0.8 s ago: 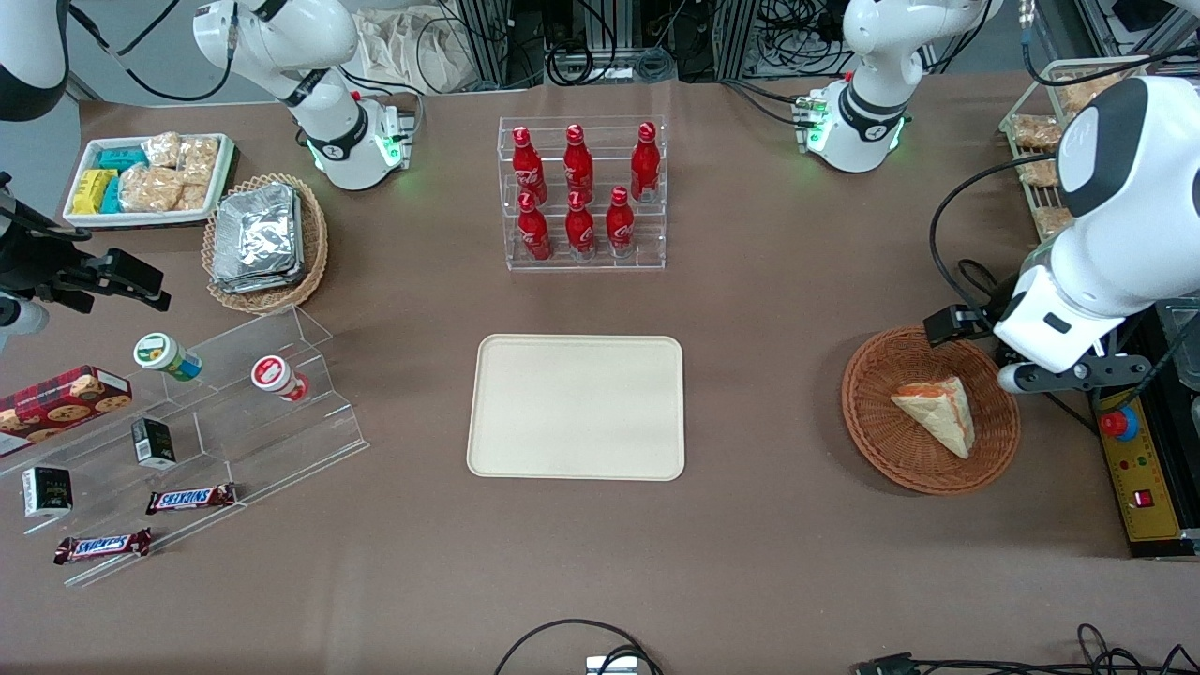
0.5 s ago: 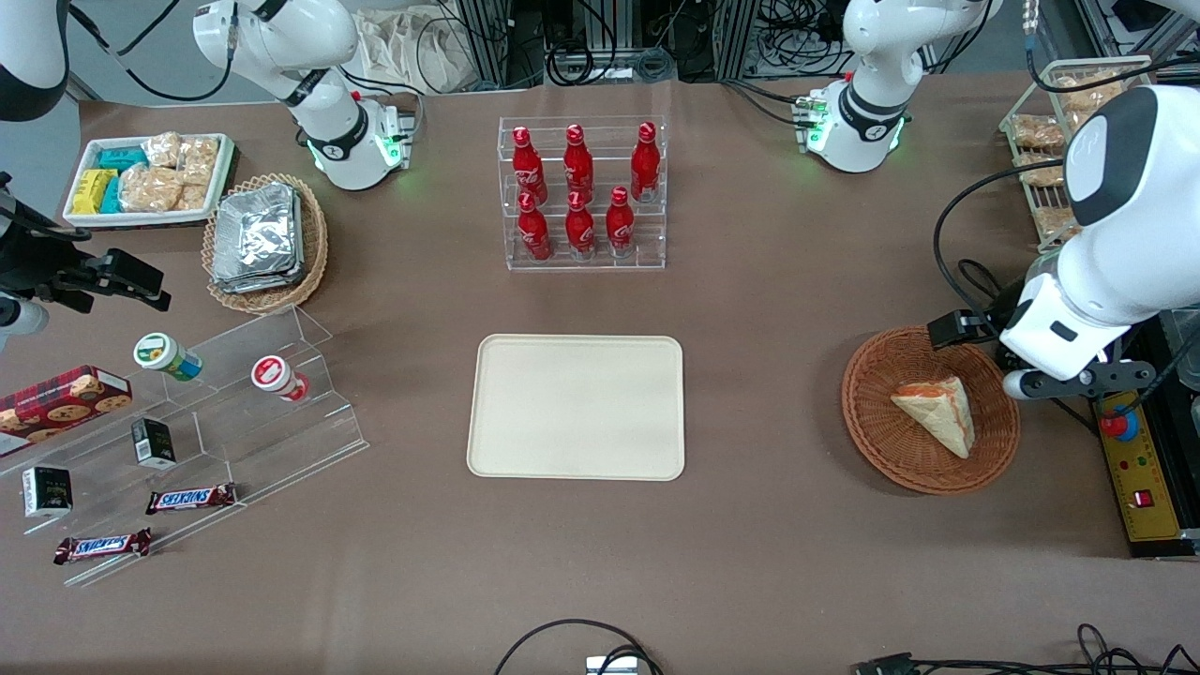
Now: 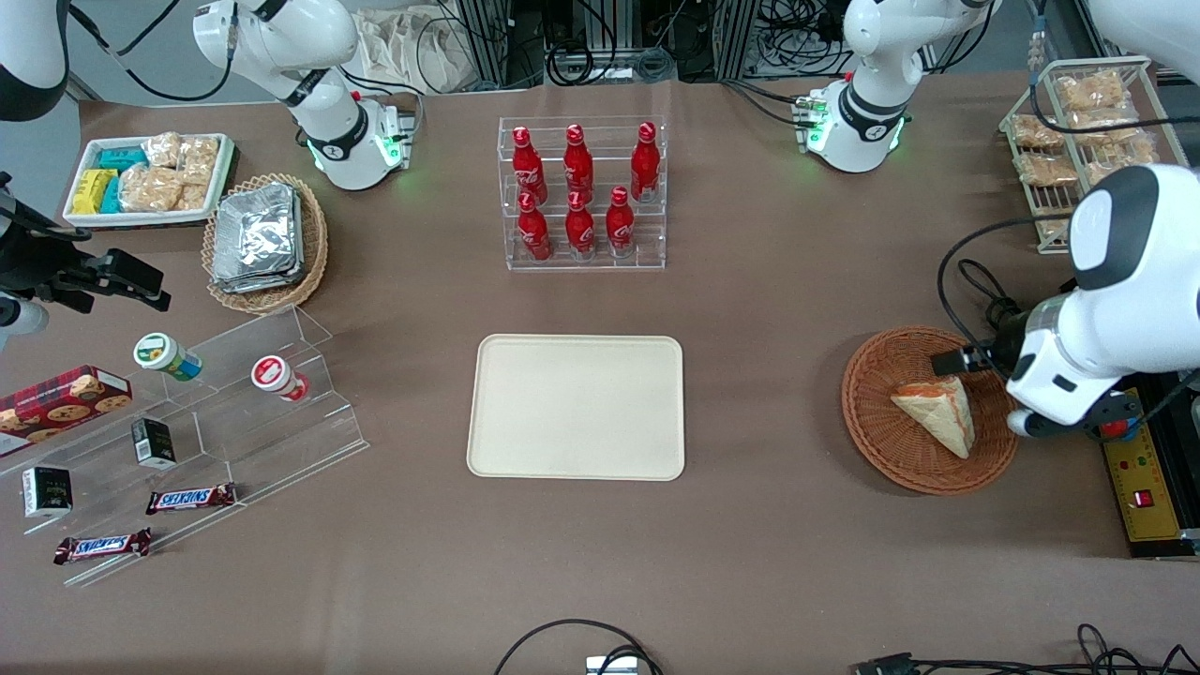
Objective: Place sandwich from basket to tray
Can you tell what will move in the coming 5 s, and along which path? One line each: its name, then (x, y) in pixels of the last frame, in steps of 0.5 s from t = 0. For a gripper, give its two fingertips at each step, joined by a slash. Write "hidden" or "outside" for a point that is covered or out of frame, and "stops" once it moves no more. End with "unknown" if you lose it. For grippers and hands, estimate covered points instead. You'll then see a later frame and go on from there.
triangular sandwich: (939, 411) (939, 411) (939, 411) (939, 411) (938, 412) (936, 414) (920, 409) (856, 406) (749, 400) (672, 398) (651, 402)
gripper: (938, 365)/(999, 351) (941, 406)/(980, 367) (948, 423)/(974, 379) (946, 426)/(972, 385) (934, 424)/(956, 381) (931, 415)/(942, 395) (926, 404)/(934, 394) (868, 389)/(876, 383) (743, 383)/(752, 379) (663, 369)/(672, 368) (660, 379)/(668, 380)

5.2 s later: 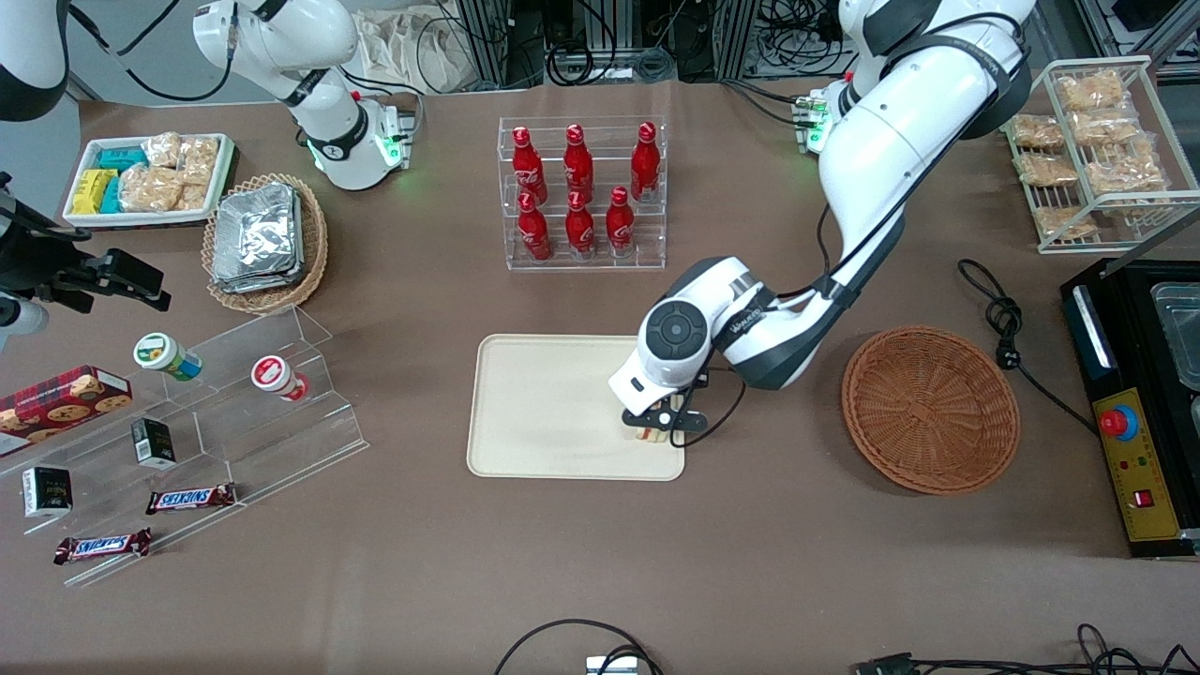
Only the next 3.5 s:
gripper: (661, 386)/(670, 387) (661, 392)/(669, 392) (648, 396)/(666, 395) (631, 401)/(683, 399) (665, 393)/(723, 389) (782, 371)/(848, 373) (947, 365)/(1020, 375) (906, 360)/(978, 362)

